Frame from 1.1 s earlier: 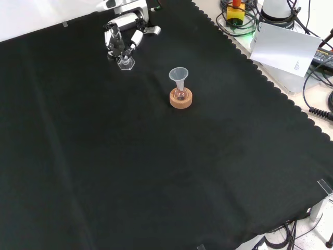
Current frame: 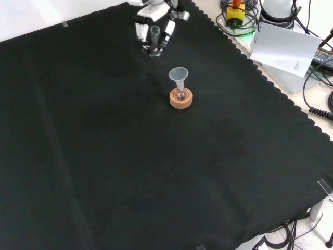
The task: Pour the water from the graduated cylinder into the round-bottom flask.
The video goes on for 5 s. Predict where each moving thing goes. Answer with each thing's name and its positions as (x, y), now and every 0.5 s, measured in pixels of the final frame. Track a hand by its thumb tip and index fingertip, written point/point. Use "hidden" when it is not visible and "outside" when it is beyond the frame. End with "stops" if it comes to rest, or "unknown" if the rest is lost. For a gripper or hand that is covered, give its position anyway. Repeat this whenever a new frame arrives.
clear graduated cylinder: (155, 41) (168, 42) (175, 44) (171, 46) stops
white five-fingered robot hand: (161, 49)/(147, 48) (173, 51)/(160, 52) (180, 52)/(167, 54) (179, 53)/(166, 56) (178, 53)/(165, 57) (179, 53)/(166, 57) (180, 51)/(166, 55) stops

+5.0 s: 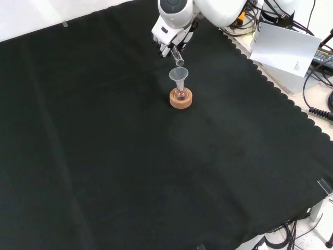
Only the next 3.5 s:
clear graduated cylinder: (172, 46) (171, 45) (170, 44) (169, 44) (169, 43) (168, 43) (168, 44) (165, 42)
white five-fingered robot hand: (179, 49)/(166, 54) (178, 49)/(165, 53) (178, 48)/(164, 53) (177, 47)/(163, 52) (177, 47)/(163, 52) (176, 47)/(162, 53) (175, 47)/(161, 52) (173, 47)/(159, 50)

